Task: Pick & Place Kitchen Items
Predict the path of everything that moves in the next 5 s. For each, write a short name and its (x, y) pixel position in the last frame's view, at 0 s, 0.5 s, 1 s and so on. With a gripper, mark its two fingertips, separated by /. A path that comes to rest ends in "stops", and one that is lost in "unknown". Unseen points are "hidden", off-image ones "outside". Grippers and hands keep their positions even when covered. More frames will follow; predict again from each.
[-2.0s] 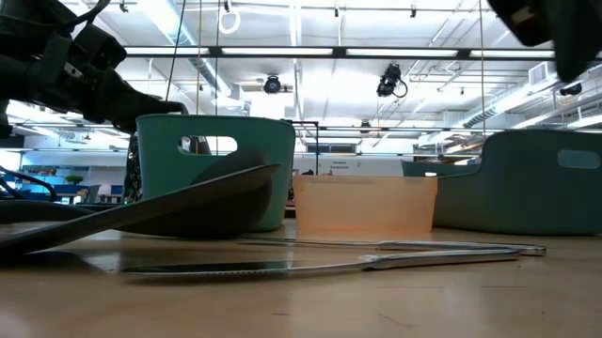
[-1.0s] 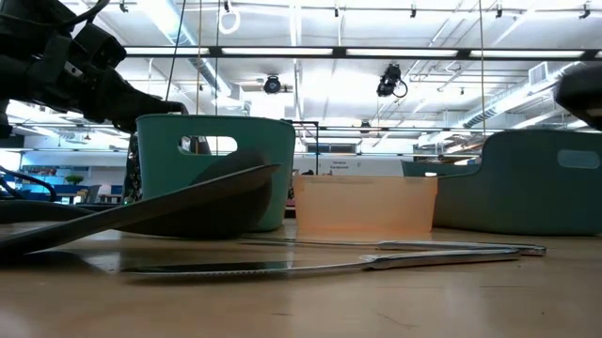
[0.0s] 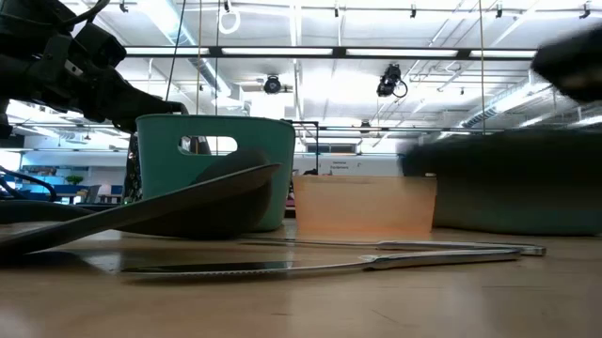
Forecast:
black ladle: (564, 167) hidden (592, 34) (578, 61) (562, 39) (524, 26) (531, 15) (506, 6) (448, 38) (439, 74) (445, 109)
robot's right gripper: outside outside outside outside outside outside outside outside (399, 24)/(402, 26) (388, 69)/(392, 72) (406, 85)/(409, 88)

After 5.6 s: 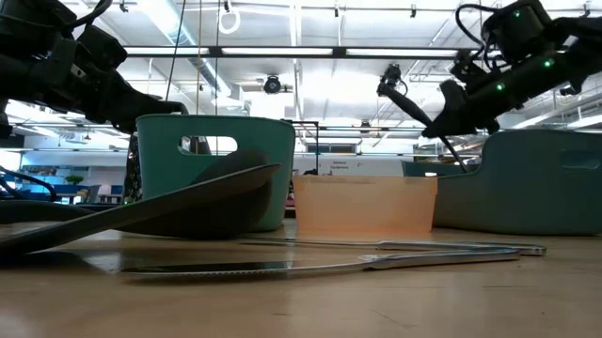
black ladle: (451, 150) (459, 163) (463, 176) (467, 183) stops
robot's left gripper: (171, 113)/(170, 112) (171, 113)/(170, 113) (171, 113)/(170, 112) (171, 113)/(170, 112) (171, 113)/(170, 112) (171, 114)/(170, 113) (169, 120)/(169, 119) (169, 120)/(169, 119) (171, 83)/(171, 82) outside (79, 56)/(78, 55)
robot's right gripper: (422, 133)/(426, 134) (431, 152)/(435, 153) (436, 172)/(440, 173) (432, 176)/(437, 177) (420, 159)/(431, 164) (415, 85)/(421, 95) (444, 11)/(444, 12) (470, 25)/(470, 25) (474, 52)/(474, 52) (472, 61)/(472, 62) (472, 73)/(472, 73)

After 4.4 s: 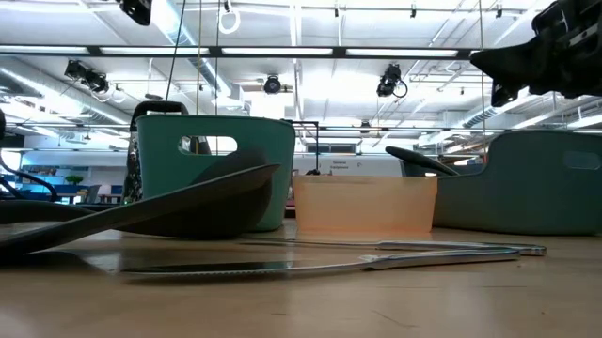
black slotted spatula: (99, 221) (99, 221) (99, 221) (99, 221) (99, 221) (99, 221) (99, 221) (99, 221) (95, 218) (108, 136) (144, 13)
robot's left gripper: outside (103, 45)/(102, 44) (85, 74)/(65, 63) (56, 83)/(11, 60) (4, 97)/outside outside outside outside outside outside (116, 13)/(99, 15)
robot's right gripper: (473, 58)/(473, 58) (472, 70)/(472, 71) (472, 74)/(472, 74) (472, 74)/(471, 75) (470, 77)/(469, 77) (470, 77)/(469, 78) stops

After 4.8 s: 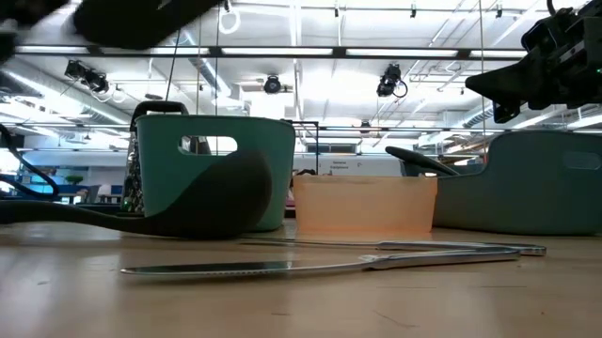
black slotted spatula: (132, 17) (164, 19) (203, 101) (177, 122) (169, 134) (171, 143) (188, 164) (193, 169) stops
robot's left gripper: (2, 86)/outside (160, 39)/(153, 48) (162, 90)/(153, 99) (164, 99)/(152, 106) (175, 120)/(162, 127) (170, 138)/(156, 143) (180, 128)/(159, 137) (199, 53)/(183, 63) outside outside outside

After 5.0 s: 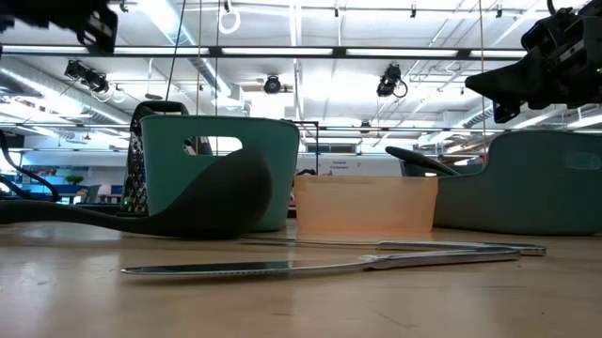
silver table knife: (322, 264) (322, 264) (322, 264) (322, 264) (322, 264) (322, 264) (322, 264) (326, 264) (345, 265) (361, 265) (370, 265)
robot's left gripper: outside (136, 28)/(136, 28) (138, 37)/(137, 37) (142, 28)/(141, 27) (144, 30)/(142, 28) (146, 32)/(144, 30) (146, 32)/(144, 30) (146, 32)/(144, 30) (146, 32)/(144, 30) (149, 33)/(147, 32) outside
robot's right gripper: (468, 80)/(467, 81) (468, 80)/(467, 81) (473, 61)/(473, 62) (482, 36)/(481, 37) (481, 11)/(481, 12) (458, 86)/(451, 89) (453, 176)/(425, 177) (453, 238)/(427, 232) (492, 250)/(457, 247) (527, 277)/(492, 272) (563, 292)/(520, 285)

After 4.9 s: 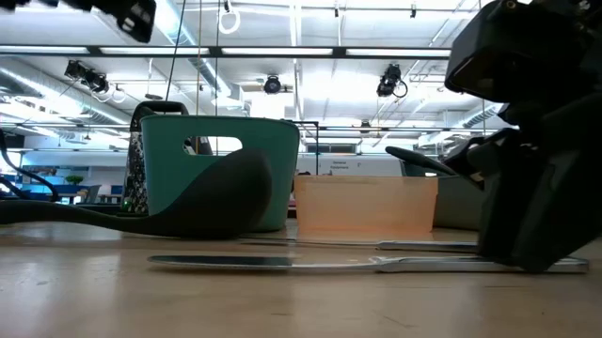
silver table knife: (369, 265) (373, 265) (379, 264) (380, 264) (380, 264) (381, 264) (381, 264) (380, 260) (381, 251) (398, 256) (415, 261)
robot's left gripper: outside (194, 48)/(192, 47) (209, 198)/(209, 198) (217, 200)/(216, 200) (200, 222)/(200, 222) (196, 281)/(196, 281) (193, 286)/(192, 286) (195, 273)/(192, 275) (201, 230)/(194, 232) (204, 228)/(201, 229) (209, 226)/(206, 227)
robot's right gripper: (560, 291)/(519, 284) (563, 294)/(520, 285) (600, 298)/(545, 288) outside/(549, 275) (577, 287)/(527, 272) (565, 283)/(518, 269) (552, 284)/(524, 276) (550, 278)/(526, 271) (524, 236)/(523, 235) (508, 235)/(507, 235) (488, 190)/(456, 203)

